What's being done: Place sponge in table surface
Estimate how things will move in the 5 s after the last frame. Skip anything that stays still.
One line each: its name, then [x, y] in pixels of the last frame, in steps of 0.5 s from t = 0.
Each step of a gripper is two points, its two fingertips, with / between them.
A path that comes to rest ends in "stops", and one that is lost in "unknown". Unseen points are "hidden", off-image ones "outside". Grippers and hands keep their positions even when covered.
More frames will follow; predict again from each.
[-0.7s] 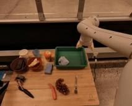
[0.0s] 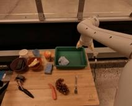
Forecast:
robot's right gripper: [78, 48]/[91, 50] [78, 48]/[91, 50] [78, 48]/[91, 50] [78, 48]/[91, 50] [71, 52]/[85, 52] [54, 55]/[68, 54] [49, 56]/[63, 55] [46, 60]/[59, 57] [39, 66]/[51, 61] [37, 69]/[49, 64] [37, 71]/[49, 65]

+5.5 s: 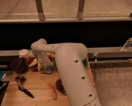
blue sponge: [49, 69] [48, 69] [48, 69] [47, 69] [47, 69] [45, 60] [45, 64] [46, 69] [47, 71] [48, 71] [48, 71]
robot's right gripper: [40, 71]/[52, 67] [43, 72]/[54, 68] [46, 70]/[51, 69] [47, 69]/[48, 69] [47, 69]/[48, 69] [46, 60]/[47, 60] [45, 63]/[46, 63] [47, 69]/[48, 69] [46, 71]/[50, 70] [42, 72]/[53, 68] [40, 72]/[53, 67]

